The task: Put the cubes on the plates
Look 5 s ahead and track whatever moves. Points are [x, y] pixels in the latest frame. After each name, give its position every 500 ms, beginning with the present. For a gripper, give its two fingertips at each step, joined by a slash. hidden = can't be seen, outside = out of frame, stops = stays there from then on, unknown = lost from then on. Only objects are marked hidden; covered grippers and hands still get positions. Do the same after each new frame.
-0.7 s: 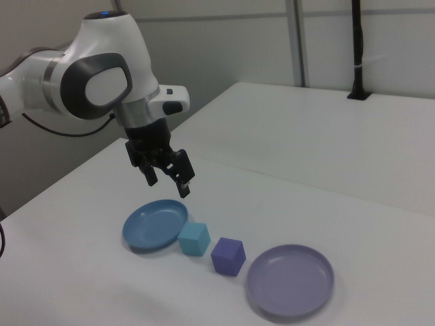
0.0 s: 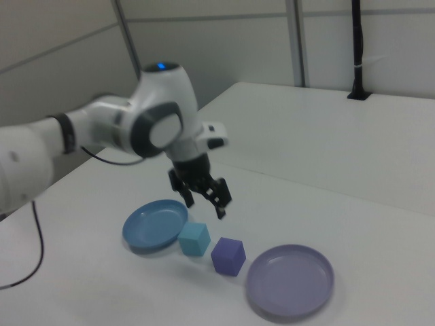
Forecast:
purple cube: [228, 257] [230, 257] [234, 258] [249, 259] [264, 260] [269, 264] [275, 268] [278, 270] stops
light blue cube: [194, 239] [194, 239] [194, 239] [194, 239] [194, 239] [194, 239] [194, 239] [194, 239] [194, 239] [190, 231] [184, 219]
gripper: [222, 217]/[193, 208] [238, 245]/[210, 239] [241, 256]/[222, 253] [243, 235]/[227, 230] [271, 259]/[257, 248] [283, 271]/[270, 252] [271, 240]/[254, 222] [224, 222]/[199, 215] [205, 234]/[177, 233] [206, 246]/[178, 246] [205, 246]/[184, 246]

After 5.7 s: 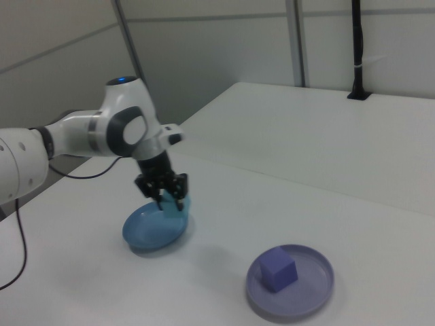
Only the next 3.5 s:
light blue cube: [175, 203] [167, 211] [158, 218] [155, 221] stops
gripper: [182, 210]/[166, 210] [160, 221]/[145, 221] [164, 216]/[139, 215] [186, 194]/[160, 188] [183, 193]/[157, 183] [191, 193]/[166, 181] [192, 195]/[166, 183] [193, 197]/[167, 185]

